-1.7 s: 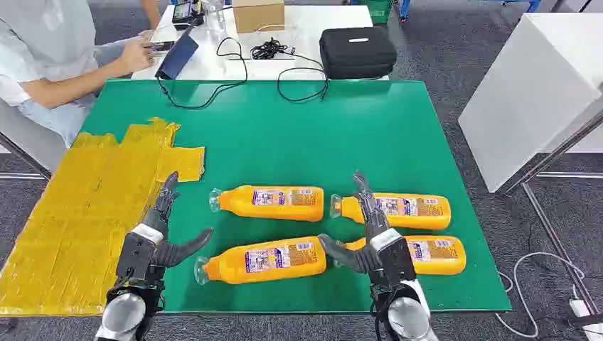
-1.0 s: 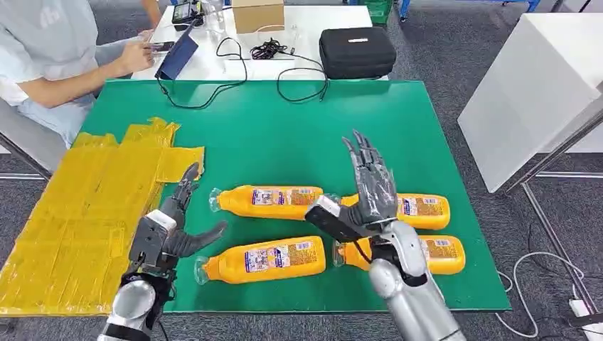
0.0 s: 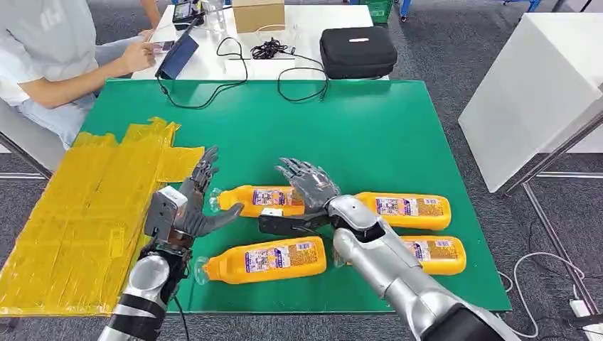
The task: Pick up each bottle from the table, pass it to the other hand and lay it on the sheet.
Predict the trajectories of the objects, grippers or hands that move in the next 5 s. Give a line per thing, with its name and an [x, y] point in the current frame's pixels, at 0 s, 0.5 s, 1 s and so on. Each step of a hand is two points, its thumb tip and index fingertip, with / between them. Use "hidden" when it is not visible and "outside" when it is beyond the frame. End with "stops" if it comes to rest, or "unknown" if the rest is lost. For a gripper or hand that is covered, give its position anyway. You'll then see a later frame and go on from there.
orange bottle with clear cap: [269, 203] [269, 202] [270, 201] [272, 199] [275, 195] [279, 192] [284, 179] [290, 162] [297, 144] [306, 127] [281, 135]
left robot hand: [241, 205]/[216, 148] [234, 197]/[206, 141] [226, 189]/[197, 135] [222, 185]/[192, 131] [223, 185]/[194, 132] [225, 185]/[196, 133] [224, 187]/[194, 135] [221, 188]/[189, 137] [220, 188]/[188, 139] [220, 186]/[192, 139] [223, 187]/[197, 138]
right robot hand: [285, 215]/[276, 168] [291, 216]/[285, 173] [296, 218]/[295, 179] [302, 217]/[302, 181] [308, 215]/[306, 176] [313, 212]/[310, 171] [319, 204]/[319, 162] [325, 193]/[332, 150] [325, 184]/[340, 142] [317, 179]/[343, 139] [305, 183]/[321, 142]

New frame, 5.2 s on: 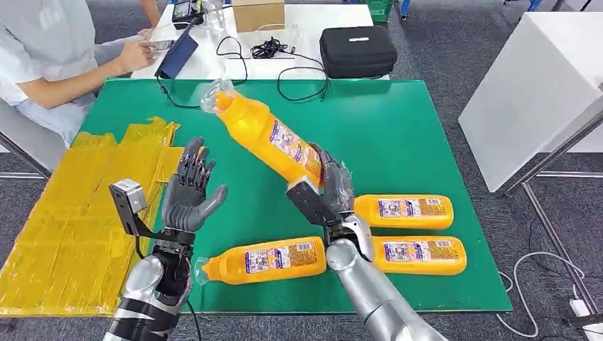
orange bottle with clear cap: [269, 139] [256, 147] [226, 169] [211, 177] [196, 185] [179, 188] [161, 185] [143, 180] [136, 180] [119, 177] [127, 179]
left robot hand: [225, 187]/[200, 138] [226, 187]/[201, 138] [226, 187]/[201, 140] [218, 187]/[197, 141] [209, 186]/[194, 142] [197, 187]/[187, 155] [182, 181]/[174, 159] [166, 174]/[156, 154] [160, 173]/[151, 153] [161, 174]/[131, 151] [148, 189]/[136, 155]
right robot hand: [298, 186]/[312, 144] [288, 191]/[301, 150] [265, 203]/[275, 161] [254, 213]/[262, 167] [243, 222]/[249, 173] [236, 226]/[236, 174] [231, 231]/[228, 173] [231, 227]/[239, 162] [232, 222]/[248, 155] [257, 214]/[291, 144] [306, 215]/[343, 148]

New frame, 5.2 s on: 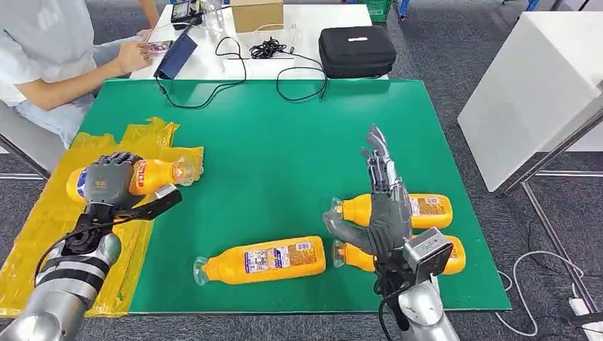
orange bottle with clear cap: [130, 179] [133, 196] [148, 182] [148, 182] [148, 182] [148, 182] [148, 182] [148, 182] [148, 182] [148, 182] [147, 172]
left robot hand: [143, 195]/[138, 157] [143, 212]/[146, 175] [151, 201]/[151, 163] [166, 185]/[137, 141] [177, 181]/[130, 129] [183, 185]/[132, 129] [186, 186]/[134, 129] [190, 187]/[138, 126] stops
right robot hand: [326, 216]/[364, 150] [319, 217]/[357, 151] [315, 216]/[351, 153] [319, 210]/[362, 144] [340, 194]/[377, 128] [357, 185]/[381, 122] [365, 182]/[383, 122] [375, 189]/[383, 139] [386, 205]/[388, 159] [395, 217]/[390, 164] [399, 221]/[393, 168]
human hand on the left: [149, 44]/[153, 52] [149, 44]/[153, 52] [149, 44]/[153, 52] [149, 44]/[153, 52] [152, 45]/[153, 52] [152, 46]/[153, 52] [150, 45]/[153, 52] [149, 44]/[153, 52] [149, 44]/[153, 52] [145, 44]/[149, 48] [129, 80]/[130, 87]

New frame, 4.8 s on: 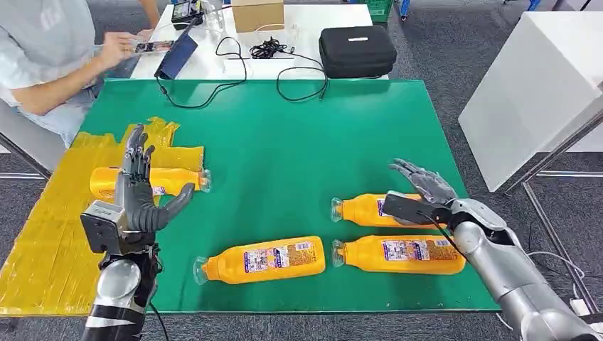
orange bottle with clear cap: [148, 182] [146, 158] [127, 74] stops
orange bottle with clear cap: [394, 211] [394, 211] [394, 211] [393, 210] [389, 205] [385, 201] [375, 170] [396, 142] [355, 153] [297, 174] [238, 195]
left robot hand: [192, 186]/[141, 125] [193, 185]/[144, 127] [196, 185]/[147, 127] [197, 183]/[149, 126] [199, 182]/[151, 126] [200, 182]/[152, 127] [203, 189]/[157, 134] [234, 206]/[207, 148] [242, 210]/[224, 150] [243, 210]/[229, 149] [243, 210]/[234, 148]
right robot hand: [397, 219]/[391, 166] [402, 224]/[397, 171] [409, 232]/[399, 186] [410, 231]/[398, 190] [404, 225]/[400, 187] [399, 221]/[399, 188] [387, 201]/[395, 162] [382, 179]/[419, 149] [346, 191]/[378, 158] [301, 210]/[318, 170] [257, 229]/[259, 183]
human hand on the left: [133, 43]/[139, 38] [122, 135]/[115, 160] [127, 91]/[142, 103] [119, 73]/[123, 85] [131, 57]/[140, 63] [136, 50]/[144, 56] [147, 44]/[152, 51] [156, 43]/[157, 51] [155, 44]/[156, 52] [151, 45]/[153, 52] [147, 46]/[151, 53]

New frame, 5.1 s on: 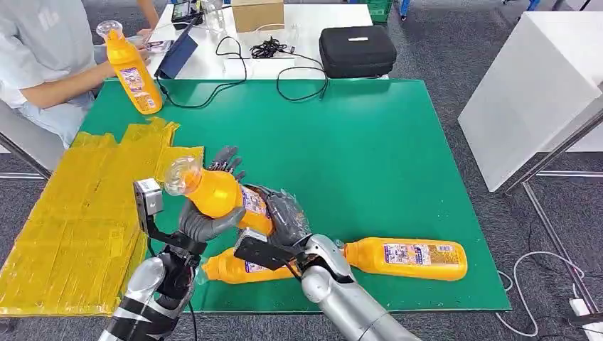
orange bottle with clear cap: [226, 199] [223, 200] [221, 202] [206, 192] [161, 165] [126, 147] [130, 153] [135, 177] [138, 195] [142, 202] [143, 203]
left robot hand: [243, 210]/[235, 148] [241, 209]/[232, 158] [238, 208]/[230, 168] [225, 196]/[213, 163] [187, 177]/[180, 138] [157, 176]/[168, 126] [159, 178]/[171, 134] [160, 190]/[164, 154] [161, 200]/[162, 169] [177, 194]/[171, 163] [193, 180]/[163, 135]
right robot hand: [248, 233]/[247, 186] [246, 235]/[244, 187] [243, 237]/[241, 188] [245, 235]/[253, 177] [263, 226]/[293, 152] [286, 218]/[328, 139] [288, 218]/[330, 139] [281, 222]/[318, 143] [276, 224]/[307, 145] [274, 225]/[302, 147] [275, 225]/[303, 150]

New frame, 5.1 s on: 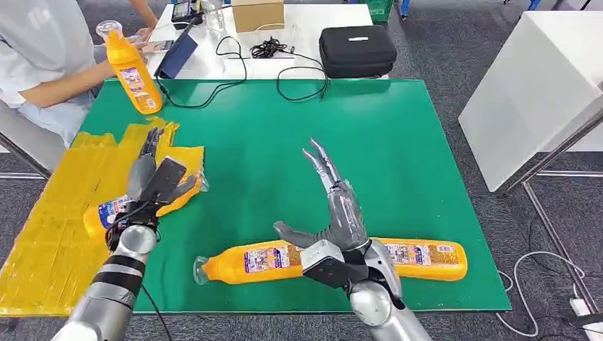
orange bottle with clear cap: [143, 203] [143, 203] [143, 203] [126, 178] [82, 114] [92, 92] [97, 89] stops
orange bottle with clear cap: [264, 261] [264, 261] [263, 261] [263, 254] [263, 236] [264, 222] [298, 160] [316, 155] [299, 163] [248, 190] [229, 197]
left robot hand: [196, 177]/[160, 129] [188, 166]/[144, 115] [185, 159]/[132, 109] [191, 159]/[136, 111] [201, 162]/[148, 114] [205, 164]/[155, 116] [206, 173]/[161, 128] [222, 206]/[215, 149] [225, 208]/[222, 151] [224, 203]/[222, 147] [224, 199]/[220, 146]
right robot hand: [275, 225]/[303, 151] [272, 242]/[284, 174] [273, 270]/[261, 215] [284, 273]/[268, 226] [287, 261]/[269, 217] [287, 251]/[275, 207] [309, 209]/[323, 157] [317, 202]/[341, 153] [306, 209]/[326, 158] [265, 232]/[275, 179] [251, 240]/[256, 187]
human hand on the left: [147, 43]/[151, 53] [146, 43]/[151, 53] [137, 86]/[136, 101] [110, 141]/[108, 162] [80, 118]/[97, 135] [72, 75]/[88, 94] [151, 40]/[154, 49] [146, 41]/[151, 51] stops

